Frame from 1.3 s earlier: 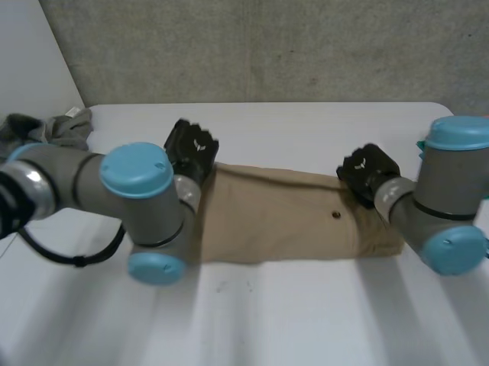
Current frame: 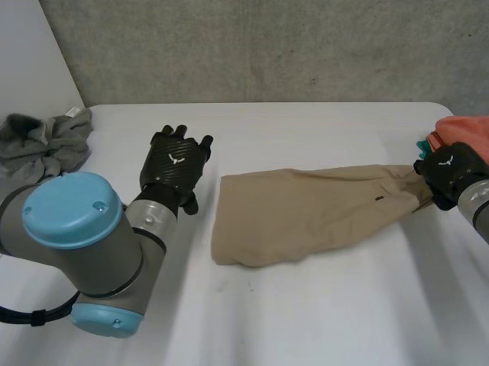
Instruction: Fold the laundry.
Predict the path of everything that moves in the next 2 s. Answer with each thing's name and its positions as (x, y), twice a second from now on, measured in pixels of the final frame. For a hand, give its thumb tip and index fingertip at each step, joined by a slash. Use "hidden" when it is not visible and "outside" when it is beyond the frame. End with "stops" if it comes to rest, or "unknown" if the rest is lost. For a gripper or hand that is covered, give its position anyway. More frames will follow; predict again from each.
tan shorts: (307, 212) (293, 212) (281, 212) stops
left robot hand: (192, 211)/(209, 138) (191, 187)/(205, 110) (193, 176)/(207, 96) (198, 194)/(215, 118) (196, 194)/(212, 118)
right robot hand: (432, 192)/(416, 166) (351, 184)/(333, 133) (290, 181)/(270, 116) (281, 193)/(263, 153) (276, 176)/(262, 155)

